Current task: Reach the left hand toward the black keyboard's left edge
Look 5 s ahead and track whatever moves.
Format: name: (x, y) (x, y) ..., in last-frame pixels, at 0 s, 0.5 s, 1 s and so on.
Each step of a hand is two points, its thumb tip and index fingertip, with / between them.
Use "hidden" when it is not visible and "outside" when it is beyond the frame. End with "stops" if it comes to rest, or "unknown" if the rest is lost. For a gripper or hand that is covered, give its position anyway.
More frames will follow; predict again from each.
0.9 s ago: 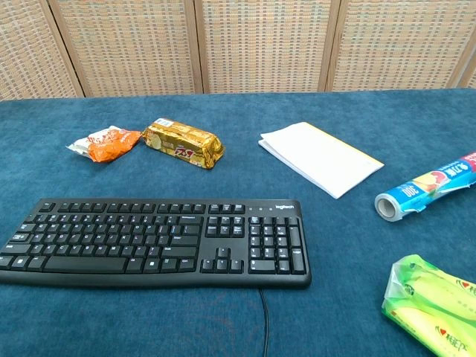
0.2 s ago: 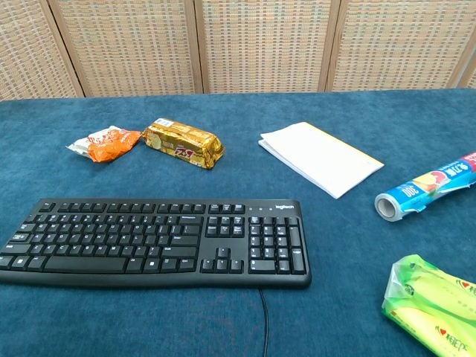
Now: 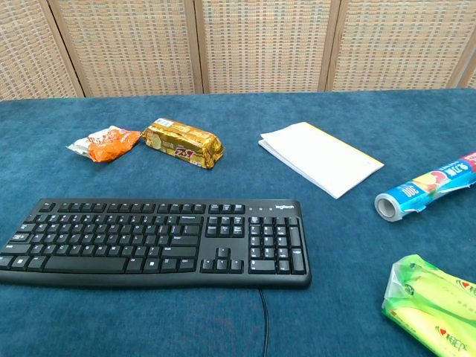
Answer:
left robot hand: outside outside outside outside outside outside (0, 234)/(9, 212) (0, 235)/(20, 213) (0, 238)/(27, 217) (0, 240)/(31, 219) (0, 241)/(31, 219)

